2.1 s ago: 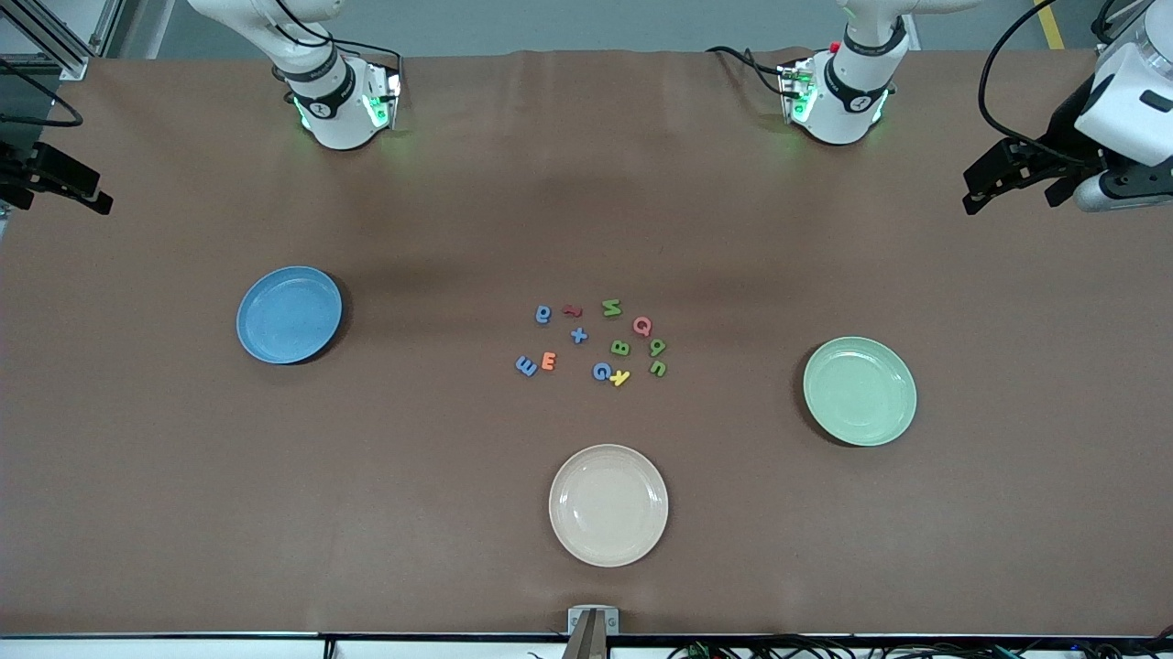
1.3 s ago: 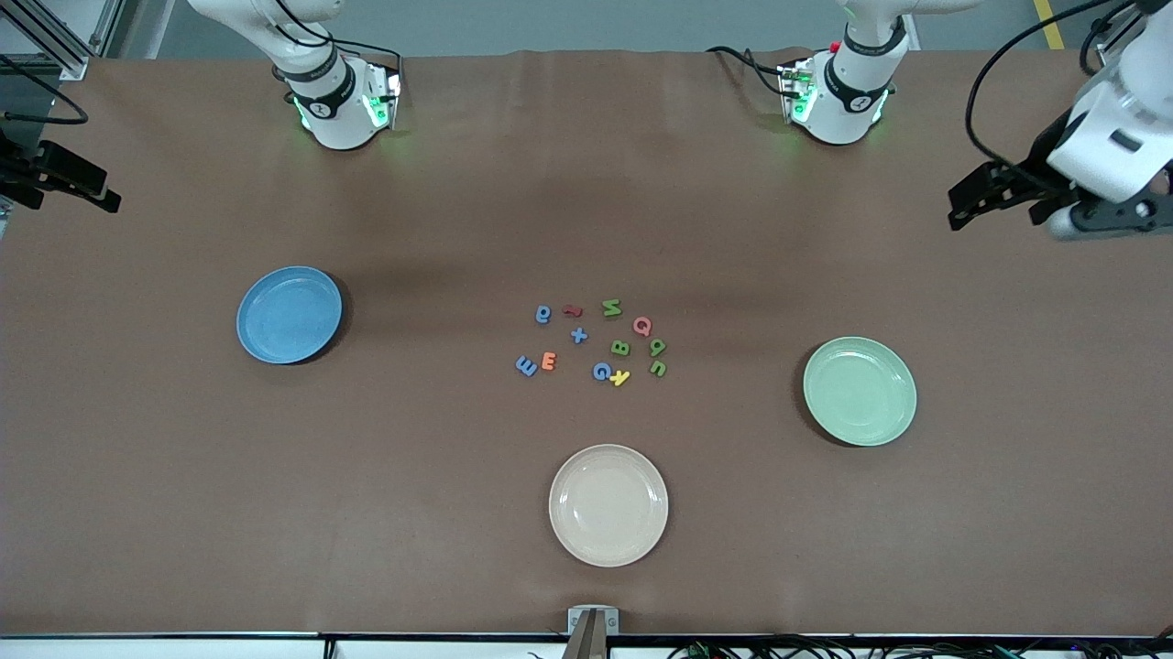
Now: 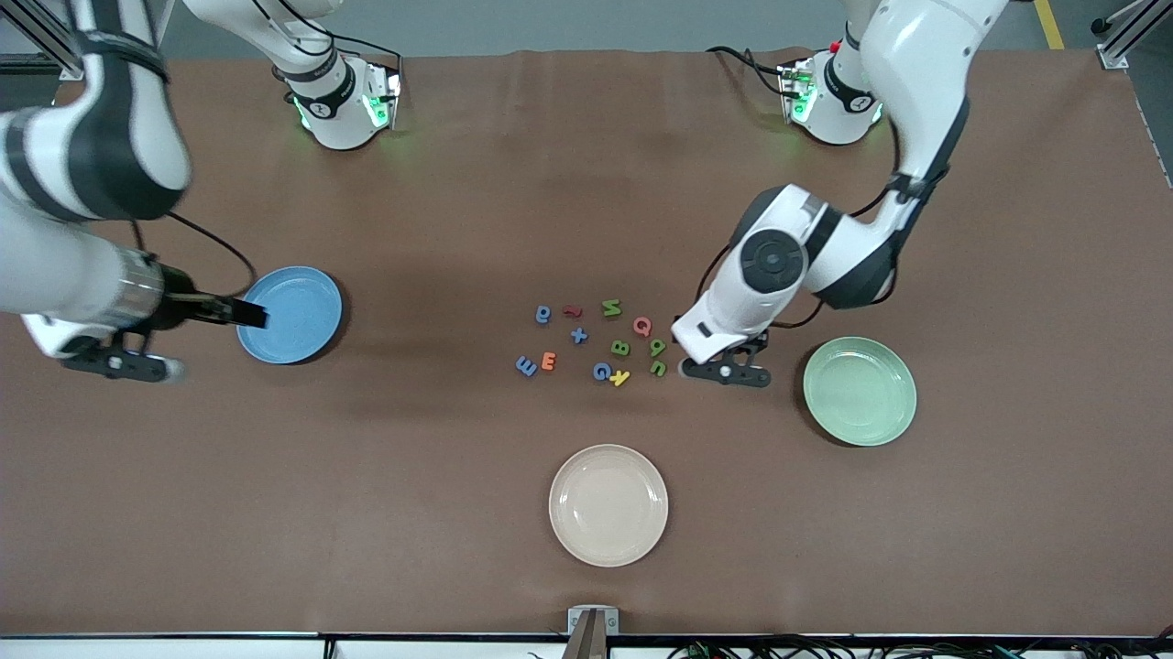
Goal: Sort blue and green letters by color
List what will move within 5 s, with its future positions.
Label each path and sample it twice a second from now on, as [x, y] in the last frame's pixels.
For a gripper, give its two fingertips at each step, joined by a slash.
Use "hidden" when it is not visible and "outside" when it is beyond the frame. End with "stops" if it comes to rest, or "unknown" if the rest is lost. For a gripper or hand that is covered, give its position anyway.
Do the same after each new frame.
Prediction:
green letter u: [658, 368] hidden hidden hidden hidden hidden hidden hidden [872, 395] stops
robot's left gripper: [688, 346]/[728, 352] [652, 362]/[685, 365] [646, 364]/[675, 368] [647, 369]/[670, 371] [670, 385]/[683, 386] [775, 411]/[790, 412] [855, 408]/[869, 408] [868, 395]/[887, 395] [806, 391]/[857, 388] [719, 377]/[766, 360] [659, 368]/[697, 344]
robot's right gripper: [202, 311]/[261, 319] [349, 334]/[399, 357] [421, 343]/[463, 372] [475, 350]/[504, 371] [497, 355]/[525, 374] [506, 358]/[533, 376] [510, 357]/[537, 374] [518, 361]/[534, 372] [493, 356]/[511, 365] [384, 353]/[405, 360] [302, 325]/[324, 327]

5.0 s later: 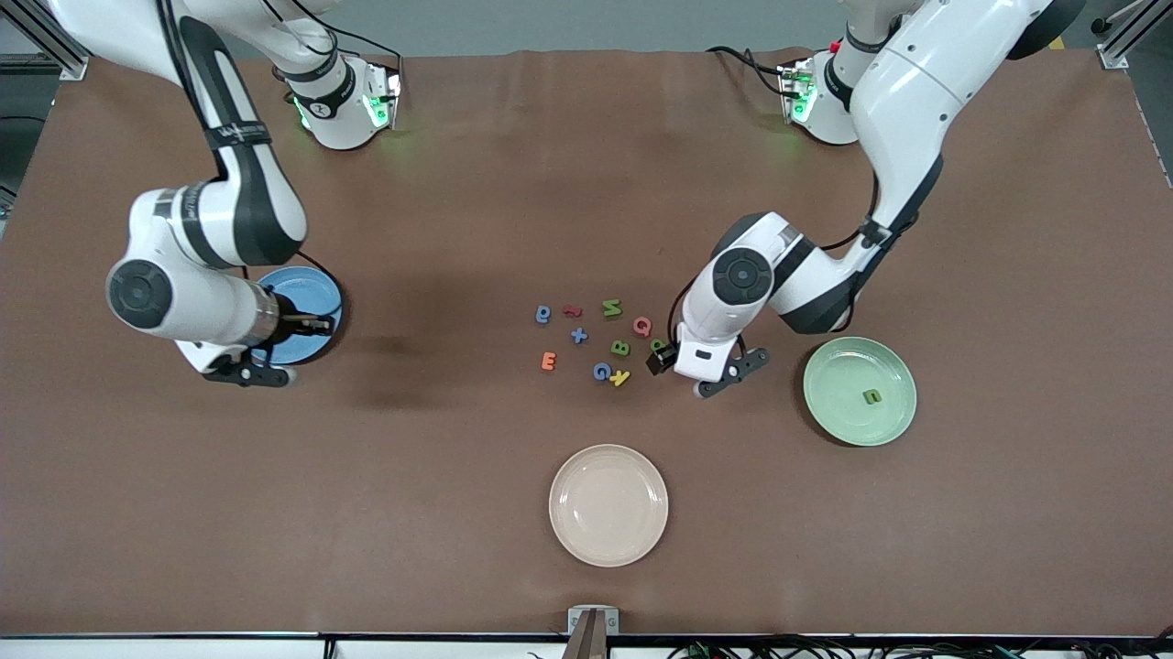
robot's left gripper: [660, 368]/[699, 345] [651, 362]/[679, 335] [649, 357]/[671, 332] [648, 365]/[670, 342] [647, 365]/[667, 343] [648, 362]/[660, 349] [676, 381]/[688, 368] [784, 396]/[799, 384] [863, 400]/[879, 389] [857, 386]/[875, 374] [827, 394]/[869, 369]
robot's right gripper: [306, 326]/[328, 328] [266, 321]/[285, 320] [253, 329]/[272, 330] [256, 333]/[282, 335] [240, 326]/[285, 332] [332, 314]/[380, 327] [446, 308]/[492, 320] [504, 312]/[545, 324] [522, 309]/[556, 319] [527, 308]/[557, 316] [533, 311]/[551, 316]

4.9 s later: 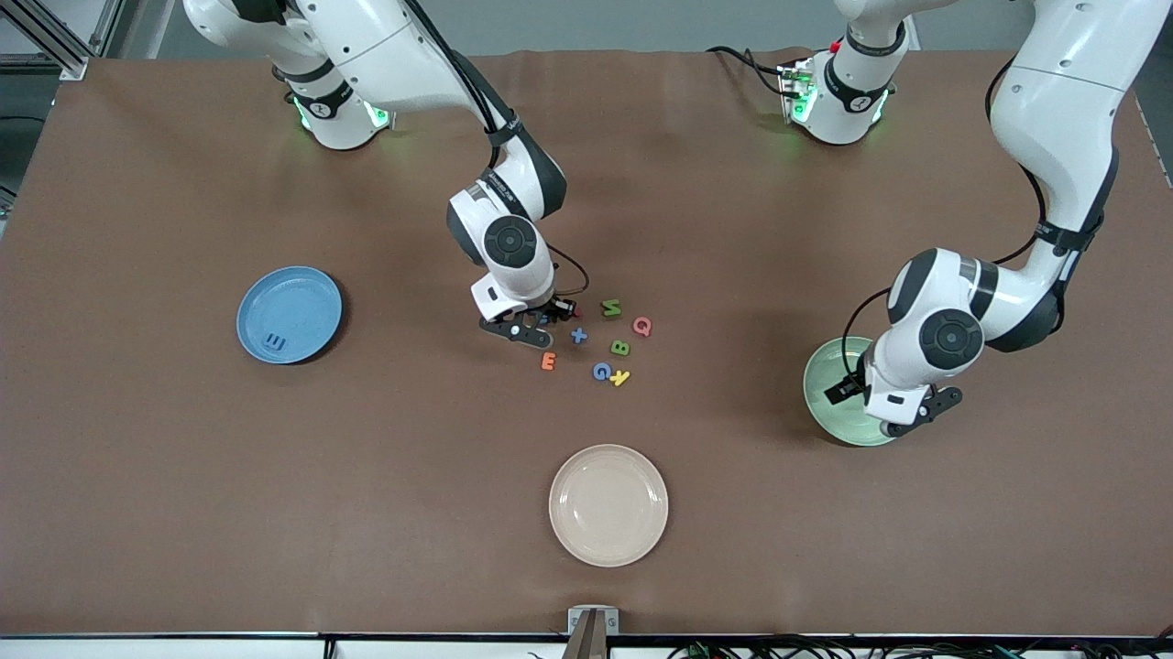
blue lowercase g: [543, 313] hidden hidden hidden hidden [315, 322] hidden hidden [319, 324] stops
robot's left gripper: [836, 393]/[876, 369] [765, 383]/[807, 358] [663, 357]/[696, 337] [626, 352]/[646, 333] [616, 357]/[629, 337] [615, 358]/[627, 339] [614, 354]/[622, 343] [633, 370]/[641, 359] [730, 390]/[740, 379] [845, 386]/[858, 377] [875, 379]/[889, 373]
robot's right gripper: [530, 309]/[553, 316] [535, 312]/[547, 315] [471, 299]/[485, 303] [352, 296]/[368, 296] [292, 301]/[306, 301] [281, 308]/[300, 307] [262, 309]/[311, 306] [317, 314]/[367, 316] [402, 312]/[451, 325] [501, 309]/[540, 336] [557, 323]/[572, 339]

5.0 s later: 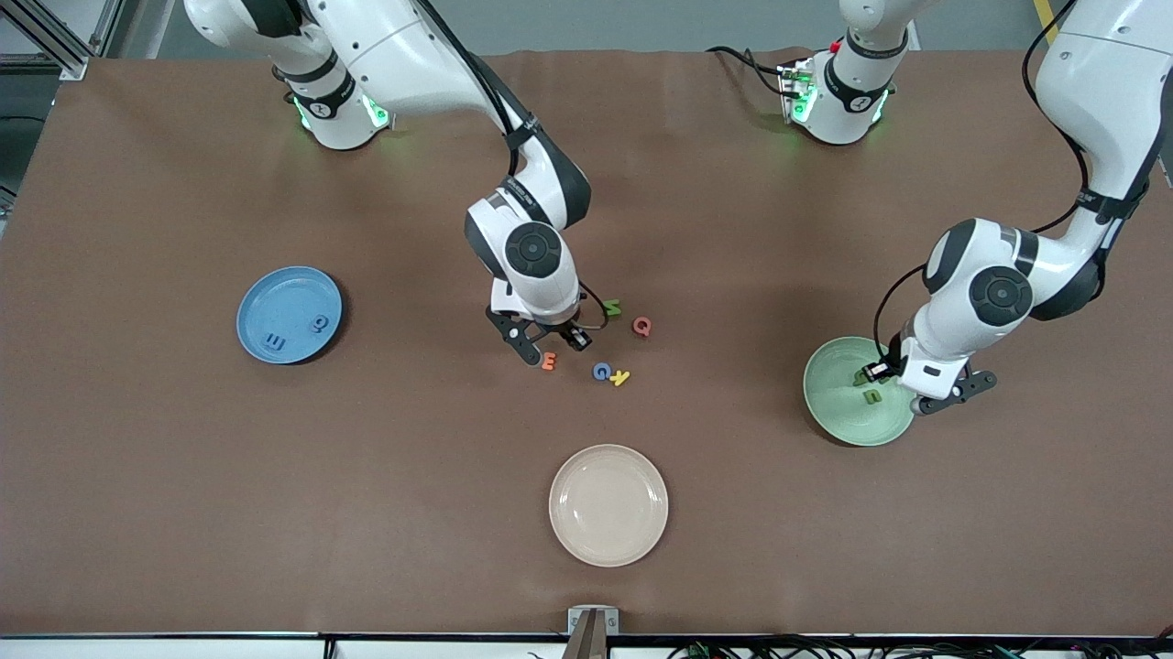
robot's left gripper: [874, 378]/[887, 372] [867, 373]/[880, 368] [858, 376]/[871, 371] [857, 377]/[869, 372] [847, 382]/[883, 369] [787, 378]/[828, 361] [697, 350]/[735, 336] [621, 325]/[654, 318] [601, 325]/[629, 319] stops
robot's right gripper: [559, 324]/[573, 340] [572, 328]/[586, 344] [574, 327]/[588, 343] [577, 331]/[586, 341] [540, 328]/[551, 337] [445, 310]/[459, 316] [335, 283]/[350, 286] [284, 285]/[297, 286] [262, 283]/[289, 284] [258, 284]/[304, 286] [316, 292]/[363, 302]

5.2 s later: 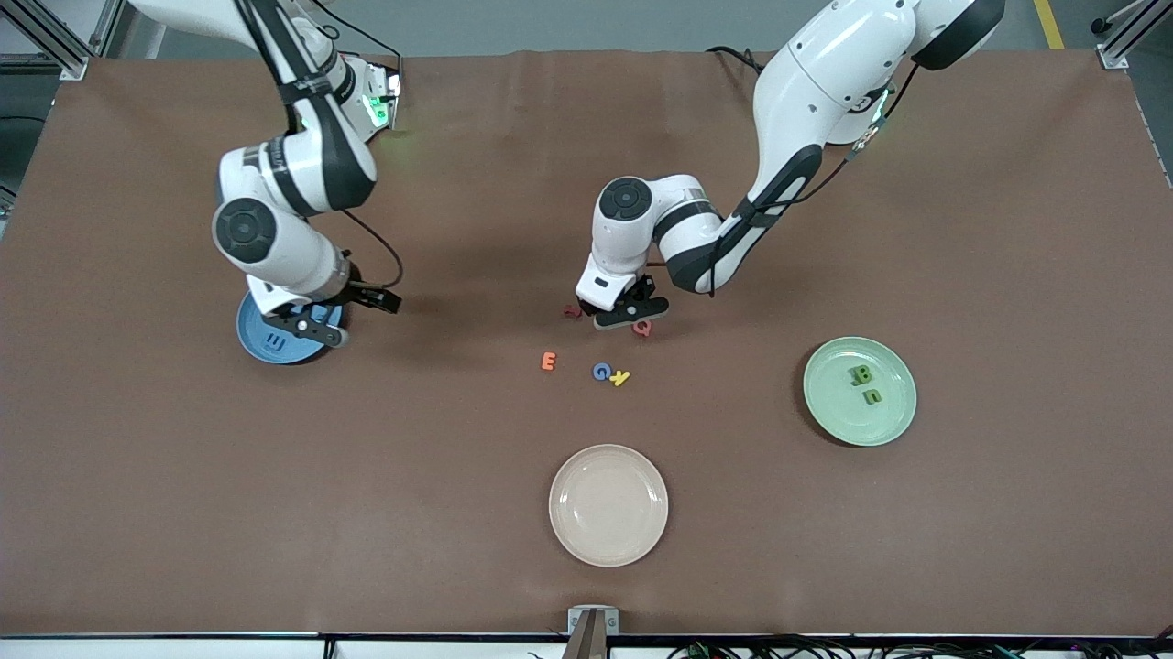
robot's left gripper: [601, 317]/[623, 312] [609, 321]/[625, 317] [651, 349]/[668, 342] [724, 393]/[742, 385] [801, 403]/[819, 397] [856, 385]/[874, 380] [863, 372]/[881, 368] [866, 374]/[884, 369] [860, 378]/[877, 374] [859, 381]/[877, 377] [849, 392]/[894, 378]
robot's right gripper: [345, 292]/[392, 307] [436, 306]/[475, 336] [497, 333]/[524, 374] [558, 336]/[571, 383] [585, 343]/[591, 387] [594, 352]/[598, 383] [602, 356]/[606, 382] [604, 362]/[606, 378] [591, 360]/[594, 377] [542, 334]/[552, 348] [468, 323]/[483, 334]

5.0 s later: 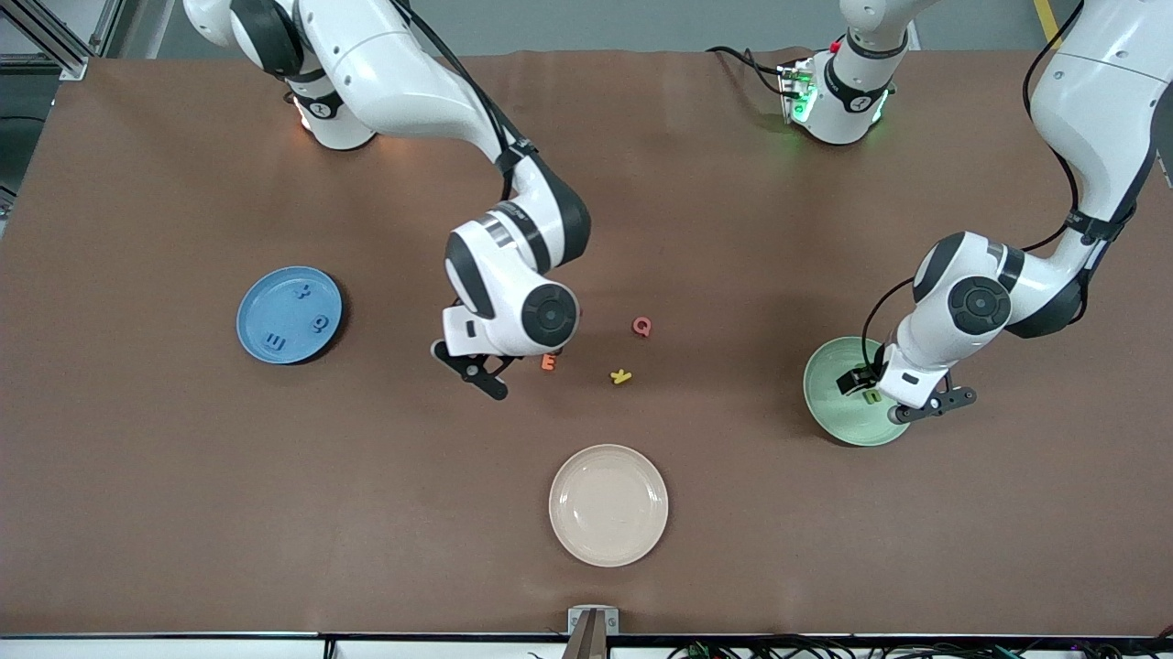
robot's left gripper: [849, 391]/[894, 378] [858, 413]/[910, 399] [909, 413]/[974, 403] [906, 398]/[976, 390] [899, 393]/[969, 387] [877, 387]/[946, 383] [910, 357]/[979, 352] [995, 277]/[1072, 270] [1011, 257]/[1090, 249] stops
robot's right gripper: [471, 323]/[486, 334] [351, 325]/[371, 332] [276, 324]/[295, 327] [266, 316]/[284, 318] [238, 308]/[286, 314] [181, 286]/[236, 289] [65, 256]/[137, 261] [46, 275]/[121, 280] [55, 262]/[127, 267] [41, 246]/[114, 249] [38, 257]/[113, 260]

